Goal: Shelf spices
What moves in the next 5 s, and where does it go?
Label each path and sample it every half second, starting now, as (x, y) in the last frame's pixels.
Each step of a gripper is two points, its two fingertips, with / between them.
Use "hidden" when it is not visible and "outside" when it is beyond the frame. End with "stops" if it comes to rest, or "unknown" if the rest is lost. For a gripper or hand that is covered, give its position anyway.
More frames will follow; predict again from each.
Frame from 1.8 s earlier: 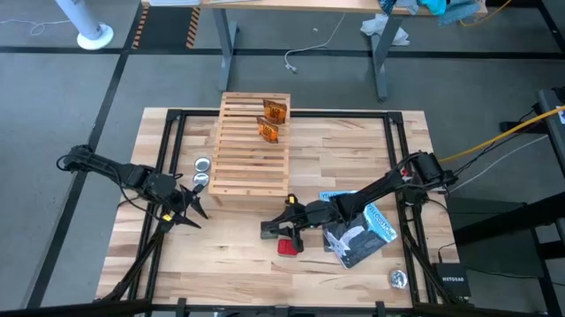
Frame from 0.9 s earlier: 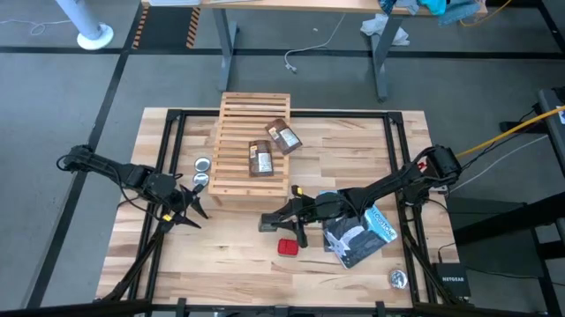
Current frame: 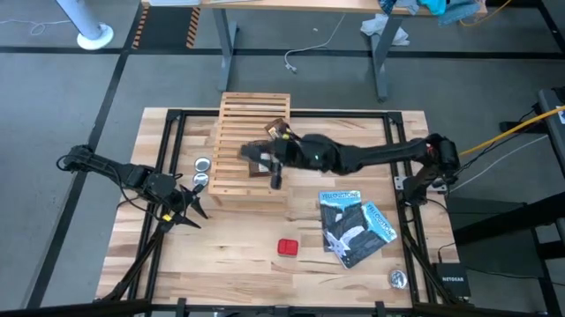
dark-lidded spice tin: (248, 151) (231, 152) stops
robot's right gripper: (251, 159)/(253, 150) (232, 156)/(233, 148) (232, 158)/(232, 149) (230, 159)/(231, 143) (227, 157)/(229, 137) (243, 156)/(243, 136) (271, 179)/(274, 157) (288, 209)/(294, 188) (291, 229)/(298, 209) (292, 247)/(299, 228) (293, 257)/(300, 239)

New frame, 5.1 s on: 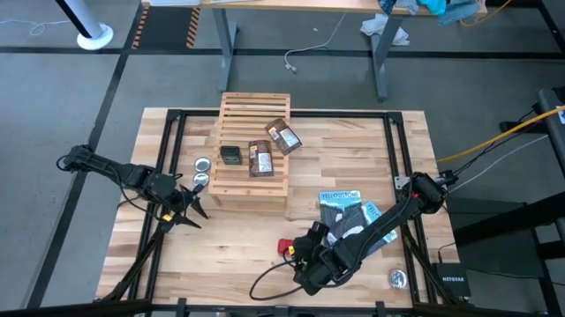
red-lidded spice tin: (288, 248) (288, 248) (286, 248) (283, 248) (281, 247) (260, 197) (247, 168) (244, 171) stops
robot's right gripper: (293, 257)/(300, 238) (293, 256)/(300, 239) (286, 256)/(291, 239) (282, 257)/(284, 245) (276, 253)/(278, 240) (252, 201)/(254, 187) (240, 176)/(241, 163) (239, 178)/(239, 164) (237, 179)/(237, 157) (243, 172)/(243, 150) (299, 179)/(292, 155)

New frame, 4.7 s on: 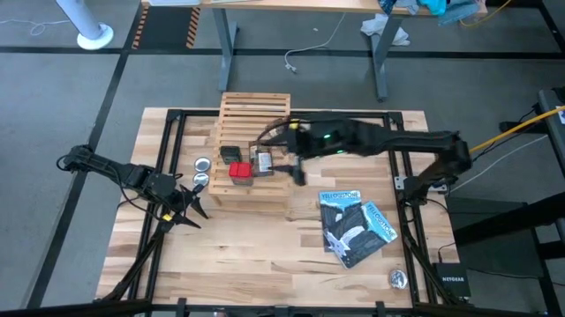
robot's right gripper: (265, 169)/(264, 145) (305, 189)/(298, 165) (316, 193)/(312, 171) (339, 180)/(339, 160) (349, 199)/(343, 180) (357, 209)/(348, 189) stops

